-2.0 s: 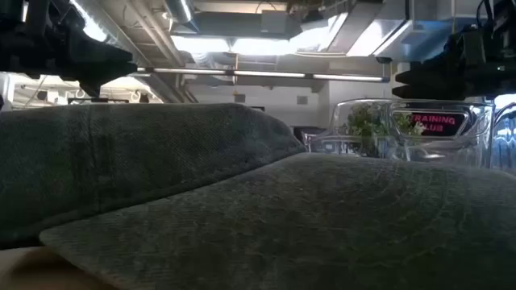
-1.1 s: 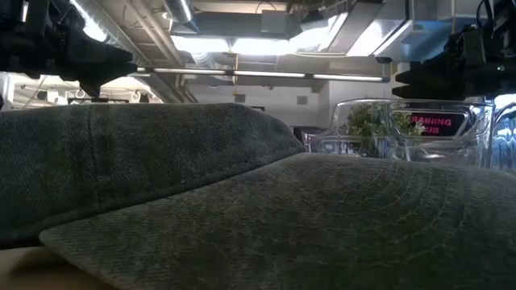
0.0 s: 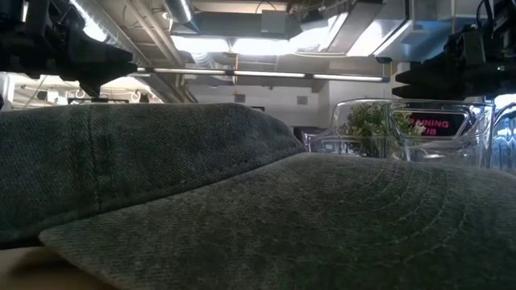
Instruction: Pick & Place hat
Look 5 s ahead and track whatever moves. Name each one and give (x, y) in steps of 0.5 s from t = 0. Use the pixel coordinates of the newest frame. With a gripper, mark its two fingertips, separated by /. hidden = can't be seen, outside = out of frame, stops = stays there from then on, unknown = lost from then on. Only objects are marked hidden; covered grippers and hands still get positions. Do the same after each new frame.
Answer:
robot's left gripper: (137, 68)/(133, 59) (137, 68)/(133, 59) (138, 64)/(133, 55) (139, 65)/(135, 50) (138, 61)/(137, 41) (143, 62)/(146, 50) (136, 102)/(144, 97) (168, 126)/(173, 124) (174, 167)/(169, 169) (172, 189)/(166, 191) (173, 191)/(172, 191)

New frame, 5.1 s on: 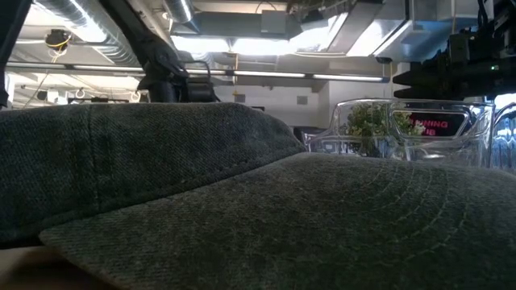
olive gray baseball cap: hidden hidden (241, 95) (256, 64) (273, 62) (273, 57) (270, 56) (295, 53) (333, 54) (360, 85) (344, 116)
robot's left gripper: (173, 185)/(173, 185) (199, 120)/(199, 120) (229, 60)/(229, 60) (248, 18)/(248, 18) (264, 16)/(264, 16) (264, 14)/(264, 14) (261, 14)/(263, 15) (249, 3)/(256, 5) (229, 8)/(235, 10) (231, 19)/(238, 19) (230, 25)/(236, 25)
robot's right gripper: (391, 81)/(392, 93) (397, 48)/(394, 69) (362, 5)/(362, 26) outside/(301, 2) outside/(268, 13) (264, 6)/(265, 12) (265, 11)/(265, 11) (271, 6)/(271, 6) outside (349, 15)/(349, 15) (338, 80)/(338, 80)

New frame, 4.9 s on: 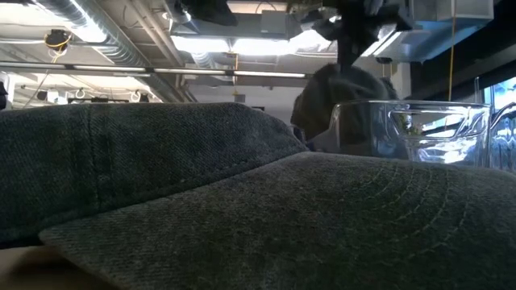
olive gray baseball cap: (347, 117) (336, 115) (329, 103) (334, 114) (338, 125) (343, 135) (343, 135) (376, 135) stops
robot's left gripper: (230, 25)/(236, 25) (230, 26)/(236, 27) (231, 37)/(237, 37) (231, 38)/(237, 39) (238, 39)/(243, 38) (267, 104)/(272, 103) (279, 144)/(285, 143) (270, 135)/(275, 133) (148, 143)/(157, 137) (109, 178)/(120, 176) (104, 193)/(115, 193)
robot's right gripper: (340, 72)/(340, 72) (333, 73)/(332, 72) (328, 55)/(327, 54) (328, 57)/(326, 56) (330, 63)/(323, 61) (317, 59)/(312, 57) (321, 53)/(318, 52) (318, 51)/(316, 50) (298, 38)/(297, 39) (289, 36)/(289, 37) (289, 37)/(290, 38)

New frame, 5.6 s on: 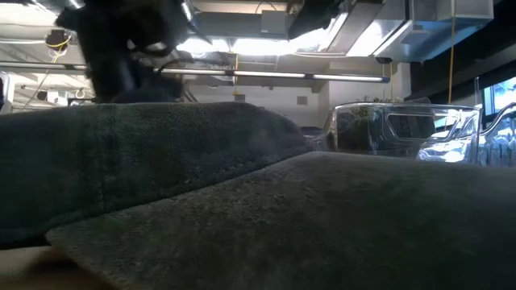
red baseball cap: hidden hidden (248, 122) (250, 121) (252, 120) (250, 122) (250, 122) (253, 121) (254, 122) (273, 93) (293, 62)
dark green denim cap: (254, 197) (260, 197) (264, 197) stops
robot's left gripper: (145, 171)/(145, 171) (227, 105)/(227, 105) (241, 89)/(241, 89) (242, 87)/(242, 87) (244, 85)/(244, 85) (243, 86)/(243, 86) (243, 86)/(243, 86) (244, 86)/(244, 86) (245, 85)/(245, 85) (226, 62)/(228, 64) (185, 62)/(189, 62)
robot's right gripper: (289, 34)/(289, 38) (282, 24)/(281, 29) (264, 70)/(262, 76) (252, 68)/(250, 75) (252, 82)/(250, 95) (253, 90)/(250, 104) (251, 83)/(250, 91) (254, 81)/(253, 85) (256, 83)/(256, 86) (256, 81)/(255, 83) (281, 8)/(280, 9)

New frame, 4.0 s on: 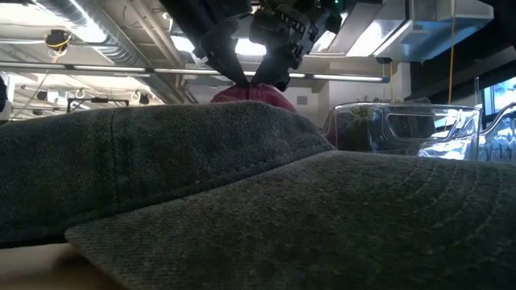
red baseball cap: (254, 122) (274, 91) (294, 60) (360, 37) (418, 29) (470, 58) (495, 29) (488, 89) (485, 96) (483, 103) (473, 111)
robot's left gripper: (245, 85)/(245, 85) (224, 60)/(227, 61) (183, 63)/(187, 64) (185, 77)/(191, 78) (193, 94)/(199, 95) (209, 107)/(214, 107) (208, 114)/(213, 115) stops
robot's right gripper: (256, 84)/(256, 86) (254, 77)/(254, 79) (285, 6)/(285, 7) outside outside outside outside (502, 3)/(500, 7) (494, 45)/(493, 48) (483, 45)/(485, 47) (449, 64)/(448, 65)

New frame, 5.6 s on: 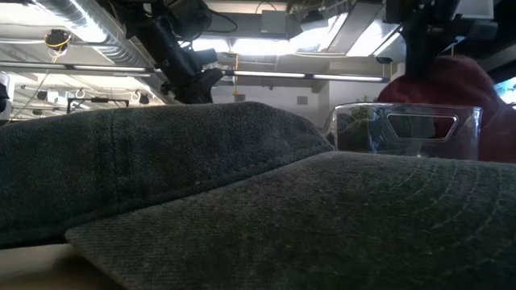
red baseball cap: (447, 113) (447, 113) (456, 134) stops
dark green denim cap: (264, 197) (264, 197) (264, 197) (264, 197) (264, 197) (264, 197) (264, 197) (264, 197) (263, 198) (258, 200) (252, 203)
robot's left gripper: (209, 116)/(214, 116) (209, 116)/(213, 117) (209, 115)/(214, 116) (194, 116)/(195, 109) (174, 101)/(173, 90) (161, 113)/(162, 100) (157, 146)/(153, 119) (109, 205)/(115, 178) (116, 213)/(120, 193) (121, 222)/(116, 222) (143, 214)/(142, 216)
robot's right gripper: (410, 78)/(407, 76) (431, 68)/(428, 68) (423, 58)/(422, 55) (337, 15)/(341, 19) (306, 38)/(310, 42) (311, 45)/(314, 49) (309, 50)/(313, 54) (318, 63)/(321, 66) stops

